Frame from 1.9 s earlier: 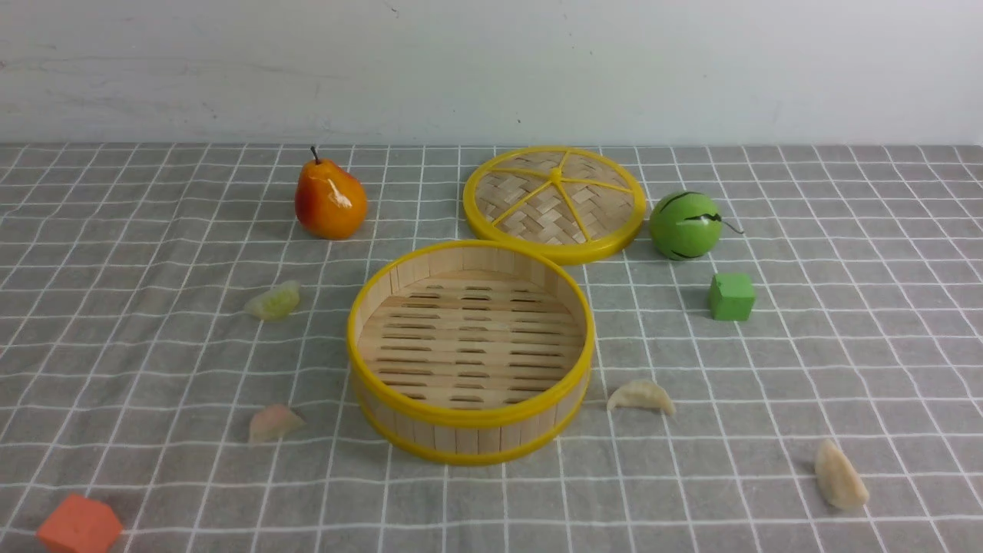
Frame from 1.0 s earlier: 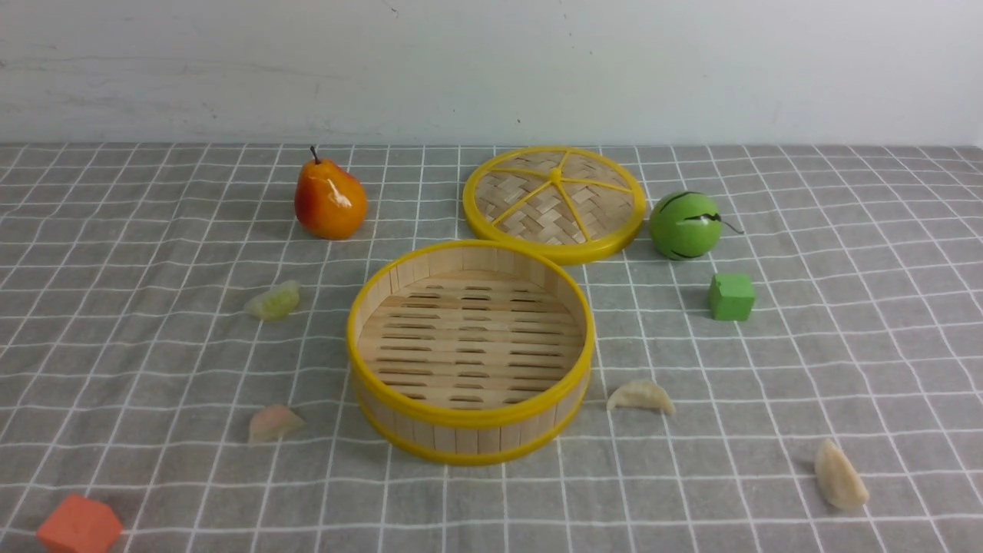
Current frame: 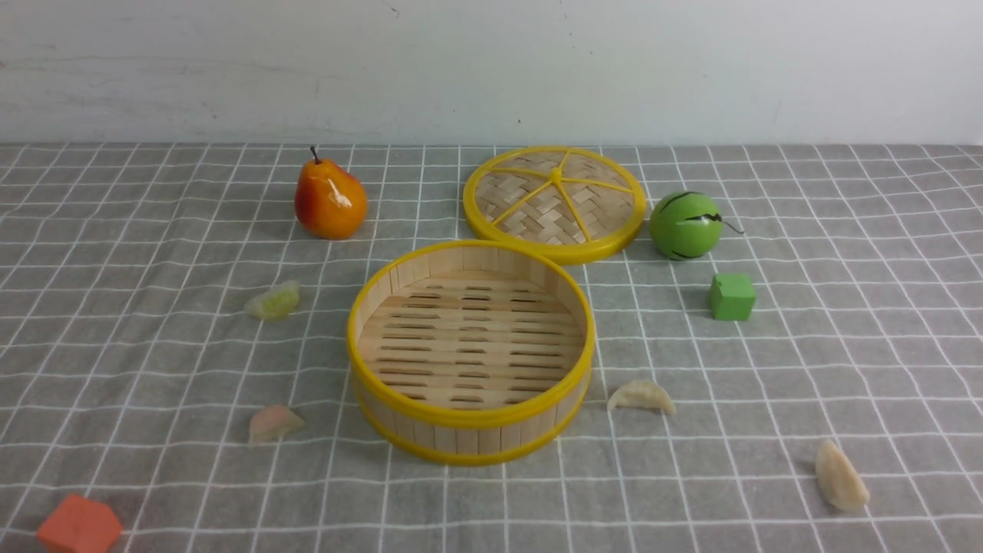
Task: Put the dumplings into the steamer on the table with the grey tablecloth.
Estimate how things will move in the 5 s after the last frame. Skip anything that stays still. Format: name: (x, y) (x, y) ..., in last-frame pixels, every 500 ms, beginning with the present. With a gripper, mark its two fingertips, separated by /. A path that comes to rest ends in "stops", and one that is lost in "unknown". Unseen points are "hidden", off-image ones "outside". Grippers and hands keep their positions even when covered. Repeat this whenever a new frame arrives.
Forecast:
green dumpling: (275, 301) (275, 301) (275, 301) (275, 301) (270, 303) (281, 255) (419, 287) (435, 310) stops
pink dumpling: (273, 422) (273, 422) (273, 422) (273, 422) (273, 422) (273, 422) (273, 422) (273, 423) (270, 423) (303, 401) (390, 343)
robot's left gripper: outside outside (28, 336)/(59, 323) (231, 237)/(232, 237) (252, 286)/(291, 296) (281, 254)/(302, 257) (421, 288)/(443, 289) (384, 210)/(448, 216) (243, 368)/(299, 386) (265, 421)/(287, 428) (377, 301)/(400, 298)
robot's right gripper: outside outside (973, 410)/(975, 409) (852, 451)/(853, 450) (851, 450)/(853, 449) (847, 439)/(849, 437) (831, 445)/(833, 444) (824, 445)/(827, 444) (813, 448)/(815, 448) (796, 446)/(800, 445) (794, 441)/(799, 440)

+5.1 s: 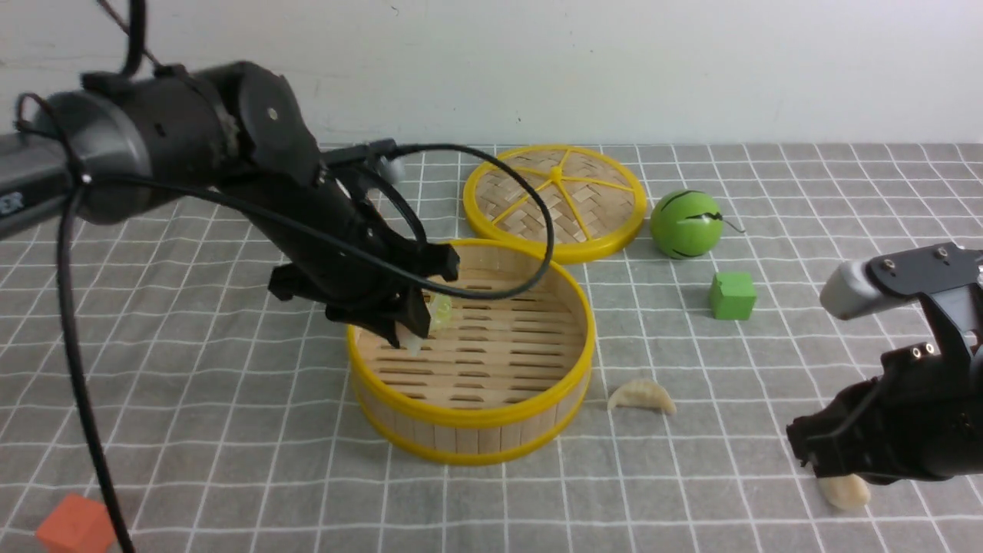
pink dumpling: (407, 332) (430, 386) stops
white dumpling: (641, 398) (641, 398) (641, 398) (637, 399) (549, 253) (492, 303) (484, 318) stops
white dumpling: (840, 476) (840, 476) (840, 476) (840, 476) (840, 476) (840, 476) (840, 476) (840, 480) (613, 336) (512, 334) (495, 356)
robot's left gripper: (402, 330)/(424, 328) (405, 380)/(458, 387) (288, 182)/(306, 183) outside outside outside outside outside stops
robot's right gripper: (794, 440)/(799, 439) (780, 424)/(795, 420) (668, 353)/(707, 325) (634, 415)/(649, 393) (588, 255)/(602, 246) (481, 329)/(513, 311) (742, 244)/(801, 229) (817, 495)/(861, 490) (612, 320)/(637, 308) (489, 359)/(524, 329) outside

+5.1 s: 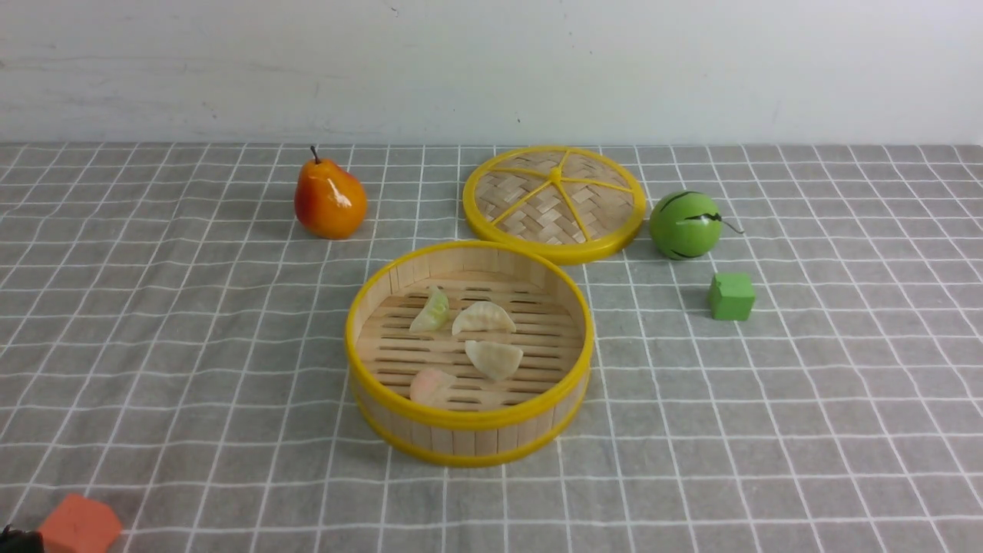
robot's right gripper: outside (829, 381)/(829, 381) (945, 491)/(945, 491) outside outside outside outside stops

